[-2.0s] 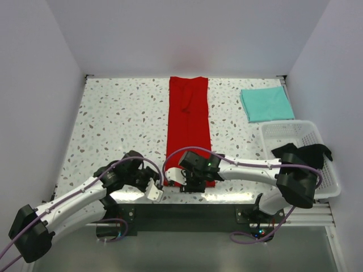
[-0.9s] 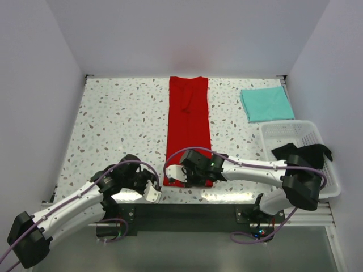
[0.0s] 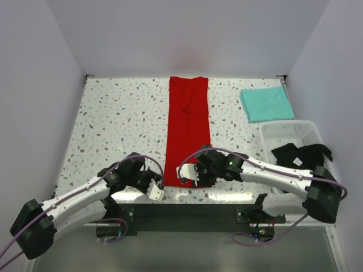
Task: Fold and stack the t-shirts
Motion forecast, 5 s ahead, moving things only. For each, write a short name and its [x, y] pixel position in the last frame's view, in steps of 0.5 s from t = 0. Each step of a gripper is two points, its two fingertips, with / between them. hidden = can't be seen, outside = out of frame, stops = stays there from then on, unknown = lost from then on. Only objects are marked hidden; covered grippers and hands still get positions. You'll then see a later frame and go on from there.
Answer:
red t-shirt: [188, 132] [188, 132] [188, 134] [188, 140] [188, 132] [188, 128] [187, 125] stops
robot's left gripper: [161, 179]/[158, 188] [168, 179]/[165, 185] [168, 182]/[167, 184] [173, 192]/[173, 192] [170, 166]/[170, 166] [169, 143]/[169, 143] [170, 130]/[170, 130] [171, 128]/[171, 128] [169, 125]/[169, 128] [162, 110]/[165, 117] [181, 144]/[187, 152]
robot's right gripper: [201, 182]/[199, 173] [214, 188]/[210, 181] [207, 182]/[207, 182] [205, 189]/[205, 189] [209, 165]/[209, 165] [206, 140]/[206, 140] [204, 129]/[204, 129] [205, 129]/[205, 129] [205, 130]/[204, 125] [206, 117]/[208, 108] [191, 144]/[199, 141]

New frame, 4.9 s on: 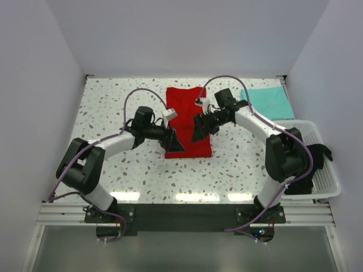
red t-shirt: [187, 124] [187, 125] [187, 125] [188, 126] [188, 126] [188, 126] [188, 125] [190, 130] [193, 143] [194, 149] [192, 146]
robot's left gripper: [180, 141]/[185, 149] [180, 157]/[185, 158] [174, 156]/[177, 157] [155, 121]/[161, 143] [175, 155]/[170, 170] [175, 161]/[172, 167] [173, 161]/[173, 161] [172, 148]/[172, 148] [172, 165]/[172, 165] [176, 134]/[176, 134] [175, 134]/[175, 134]
robot's right gripper: [192, 141]/[201, 136] [190, 157]/[198, 159] [199, 157]/[205, 163] [214, 137]/[222, 121] [211, 169]/[208, 152] [209, 161]/[207, 156] [209, 158]/[209, 158] [208, 143]/[208, 143] [216, 164]/[216, 164] [217, 145]/[217, 145] [211, 142]/[211, 142]

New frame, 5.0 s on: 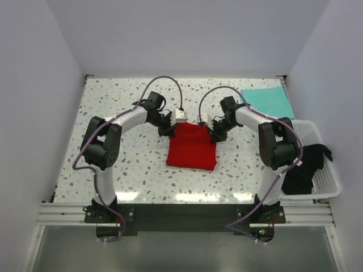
red t-shirt: [192, 146] [182, 167] [180, 171] [181, 172] [181, 171] [182, 170] [183, 166] [182, 165] [181, 164] stops
robot's left gripper: [175, 136]/[175, 136] [164, 157]/[164, 157] [171, 158]/[169, 165] [181, 155]/[179, 163] [181, 163]/[181, 164] [186, 154]/[186, 154] [185, 143]/[185, 143] [183, 144]/[183, 144] [181, 146]/[181, 146] [181, 143]/[181, 143] [182, 139]/[182, 140]
robot's right gripper: [211, 143]/[211, 143] [204, 165]/[204, 163] [198, 150]/[200, 147] [183, 151]/[185, 150] [182, 152]/[184, 152] [182, 152]/[183, 152] [182, 153]/[183, 153] [181, 152]/[184, 152] [183, 142]/[185, 140] [185, 147]/[187, 146] [185, 148]/[186, 147]

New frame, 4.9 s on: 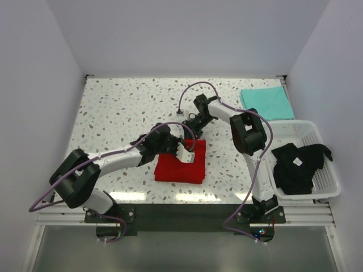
red t-shirt: [181, 161] [181, 161] [181, 161] [179, 158] [176, 150] [174, 147] [174, 148] [174, 148] [175, 149] [181, 144] [182, 143]
robot's left gripper: [182, 140]/[182, 140] [179, 131]/[179, 143] [165, 131]/[168, 142] [165, 139]/[166, 141] [160, 126]/[164, 129] [163, 143]/[166, 147] [164, 162]/[166, 160] [161, 155]/[163, 154] [168, 124]/[171, 124] [155, 113]/[159, 112] [185, 133]/[188, 142]
robot's right gripper: [185, 148]/[186, 147] [185, 134]/[189, 131] [198, 131]/[204, 125] [200, 141]/[201, 139] [201, 130]/[204, 127] [182, 139]/[189, 134] [182, 164]/[187, 166] [191, 155]/[197, 155] [187, 135]/[193, 135] [191, 126]/[197, 128] [203, 119]/[213, 120]

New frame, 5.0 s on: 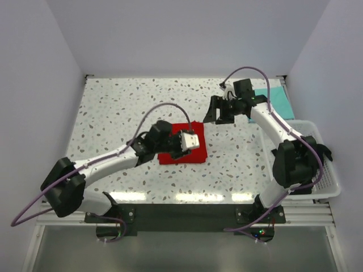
red t-shirt: [182, 143] [182, 142] [182, 141] [180, 140] [181, 140] [187, 133] [208, 114] [226, 102] [232, 100] [240, 97] [249, 94]
robot's left gripper: [187, 141]/[189, 151] [198, 160]/[197, 169] [202, 158]/[202, 158] [202, 149]/[202, 149] [202, 147]/[202, 147] [196, 142]/[198, 151] [176, 137]/[182, 156] [171, 146]/[177, 164] stops
robot's right gripper: [204, 122]/[215, 123] [207, 134]/[219, 138] [206, 139]/[217, 145] [198, 138]/[207, 145] [192, 137]/[197, 142] [198, 129]/[198, 129] [216, 97]/[217, 96] [232, 87]/[233, 87] [239, 84]/[239, 84] [243, 80]/[243, 80] [254, 78]/[254, 78]

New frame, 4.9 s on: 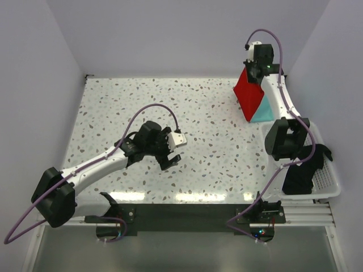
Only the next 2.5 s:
red t-shirt: [248, 95] [255, 92] [260, 98] [263, 102] stops
robot's left gripper: [170, 145]/[176, 163] [170, 146]/[176, 164] [170, 145]/[176, 164] [166, 142]/[174, 159] [137, 112]/[150, 121] [118, 130]/[133, 135]
robot's right gripper: [252, 78]/[253, 78] [261, 77]/[262, 77] [265, 81]/[274, 79] [265, 82]/[283, 78] [247, 80]/[266, 73] [225, 148]/[239, 140]

